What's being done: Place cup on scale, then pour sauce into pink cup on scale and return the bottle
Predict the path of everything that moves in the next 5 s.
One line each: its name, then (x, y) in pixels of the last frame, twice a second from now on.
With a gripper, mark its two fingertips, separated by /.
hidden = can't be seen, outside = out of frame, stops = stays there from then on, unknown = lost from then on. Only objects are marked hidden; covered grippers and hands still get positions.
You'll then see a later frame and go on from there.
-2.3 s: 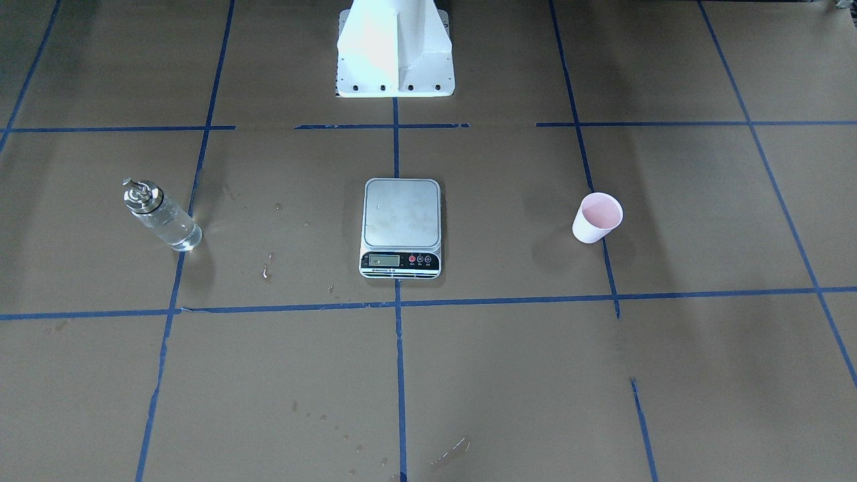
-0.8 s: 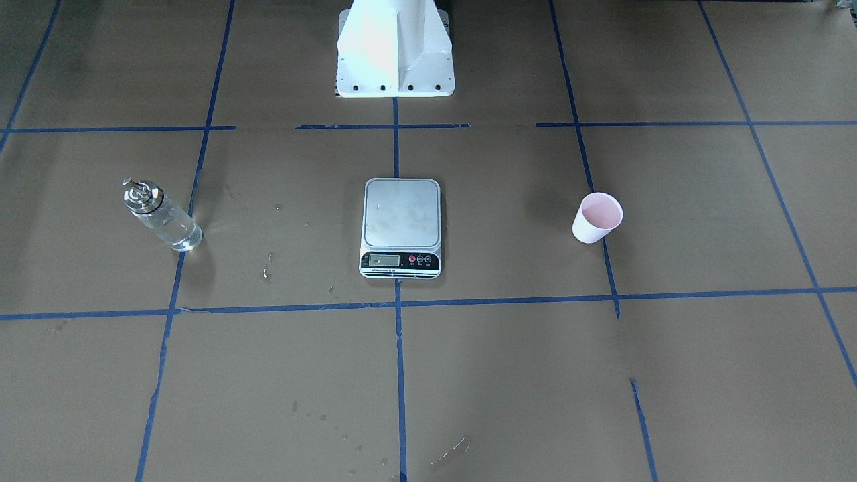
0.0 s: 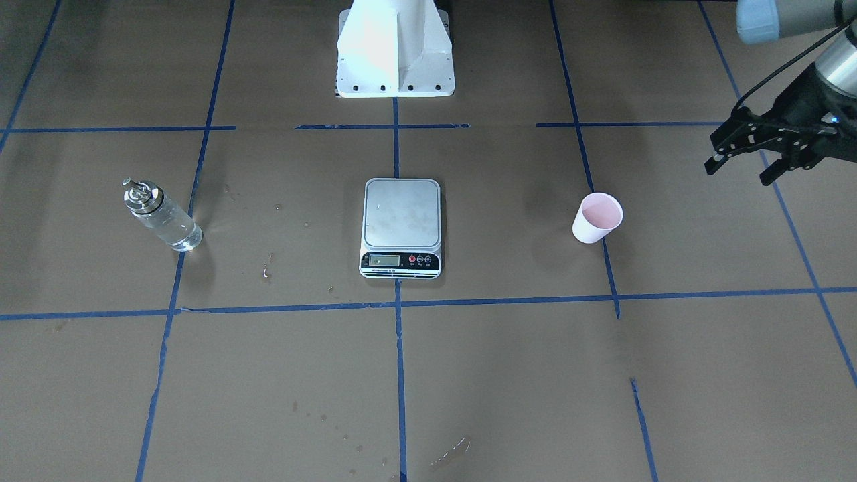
pink cup: (597, 217) (597, 217) (597, 217) (597, 217) (597, 217) (597, 216) (592, 203) (558, 195) (490, 191) (438, 191) (424, 197)
robot's left gripper: (760, 182)/(708, 171) (677, 190)/(632, 192) (646, 199)/(603, 206) (644, 213)/(602, 219) (640, 212)/(599, 218) (624, 214)/(601, 216) (609, 208)/(607, 208) (593, 190)/(592, 190) (529, 183)/(527, 184) (445, 184)/(443, 185) (428, 189)/(426, 189)

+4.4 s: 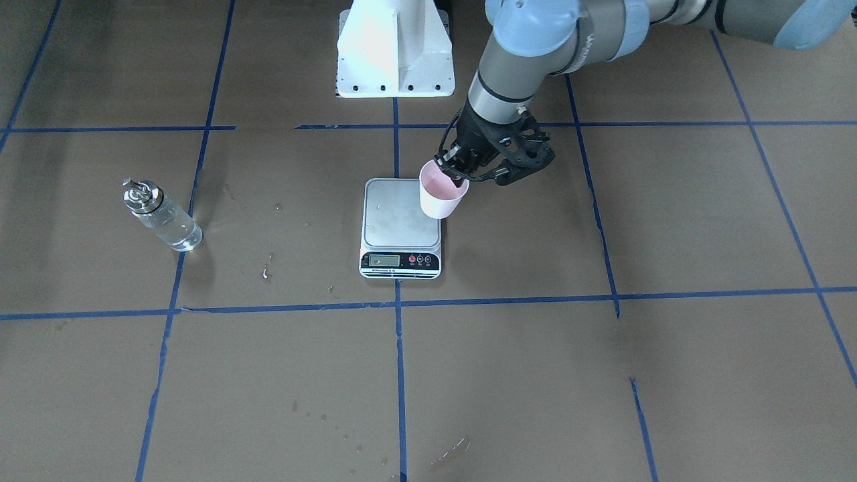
pink cup: (442, 189) (428, 195) (414, 202) (404, 206) stops
robot's left gripper: (460, 182)/(458, 182) (429, 187)/(428, 188) (423, 193)/(422, 194) (425, 195)/(418, 197) (451, 168)/(407, 180) (500, 155)/(450, 163) (555, 163)/(502, 169) (605, 177)/(549, 183) (700, 195)/(638, 194) (779, 204)/(712, 197) (815, 214)/(746, 206)
robot's right gripper: outside outside outside outside outside outside (98, 90)/(37, 90) (157, 100)/(101, 99) (168, 132)/(113, 135) (167, 169)/(113, 171) (186, 184)/(132, 187)

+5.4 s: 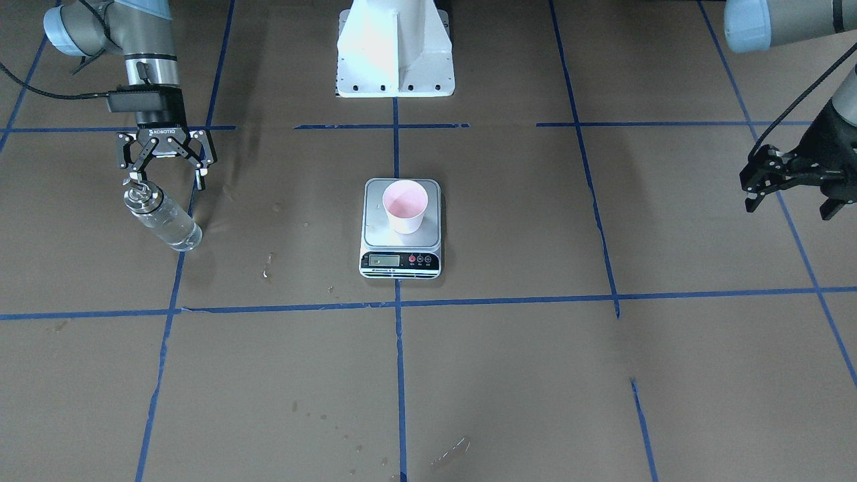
clear glass bottle with metal spout: (163, 217) (163, 217) (163, 217) (164, 217) (164, 217) (170, 213) (178, 207) (212, 199) (246, 191) (276, 188) (295, 197)
robot's left gripper: (820, 216)/(750, 208) (821, 216)/(751, 208) (821, 216)/(751, 208) (821, 215)/(751, 208) (820, 215)/(750, 208) (817, 214)/(747, 208) (819, 212)/(749, 206) outside/(807, 189) outside/(842, 197) outside outside
robot's right gripper: (201, 195)/(149, 198) (194, 203)/(141, 206) (188, 215)/(133, 216) (193, 226)/(138, 226) (192, 231)/(143, 232) (190, 236)/(149, 240) (205, 226)/(158, 230) (249, 217)/(200, 219) (271, 210)/(226, 210) (298, 207)/(261, 202) (307, 218)/(276, 210)

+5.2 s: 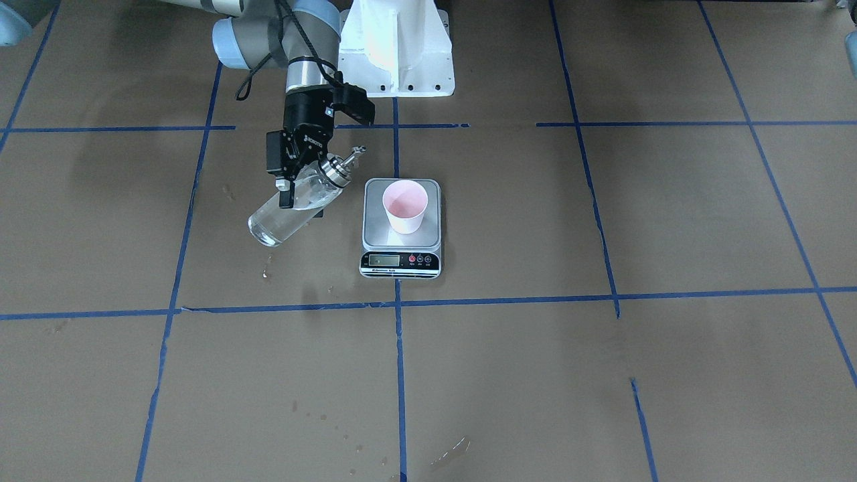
clear glass bottle with metal spout: (301, 201) (306, 208) (310, 214) (313, 208) (316, 201) (316, 197) (316, 196) (317, 202) (317, 208) (317, 206) (317, 200)
robot's right gripper: (316, 223)/(288, 215) (318, 237)/(298, 226) (313, 235)/(305, 221) (307, 233)/(308, 218) (311, 225)/(323, 208) (308, 219)/(328, 203) (310, 220)/(325, 203) (317, 228)/(318, 211) (326, 233)/(314, 218) (334, 230)/(304, 221) (352, 217)/(310, 217)

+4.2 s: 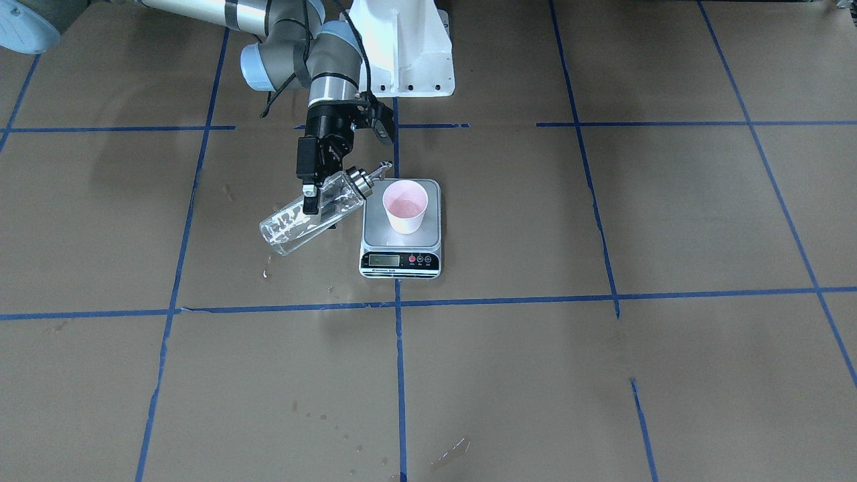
clear glass bottle with metal spout: (317, 210) (317, 203) (317, 197) (252, 213) (173, 235) (128, 248) (141, 244) (155, 241) (161, 239) stops
robot's right gripper: (329, 233)/(309, 220) (343, 225)/(306, 220) (346, 214)/(303, 217) (259, 239)/(216, 243) (157, 267)/(113, 267) (148, 270)/(108, 269) (160, 268)/(122, 266) (178, 262)/(140, 261) stops

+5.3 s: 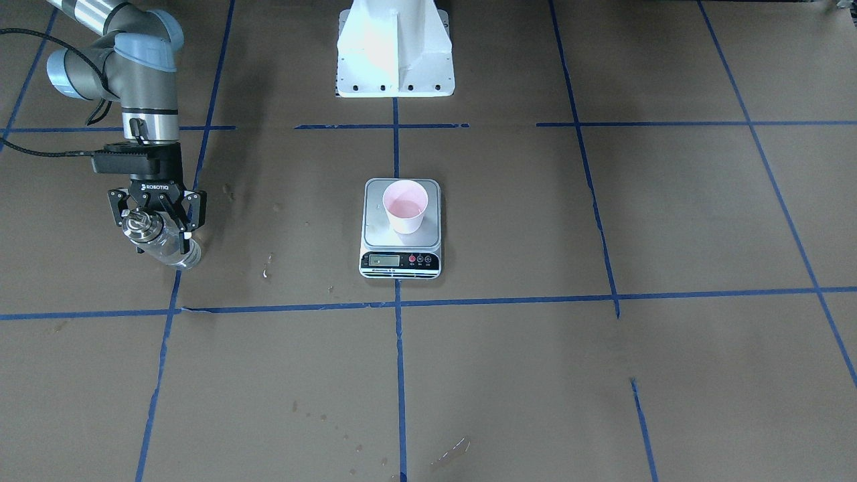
robot's right gripper: (183, 258)/(145, 257) (188, 255)/(142, 254) (198, 243)/(144, 243) (201, 215)/(146, 214) (202, 195)/(146, 191) (225, 158)/(167, 147) (206, 135)/(139, 123) (95, 155)/(15, 154) outside outside outside

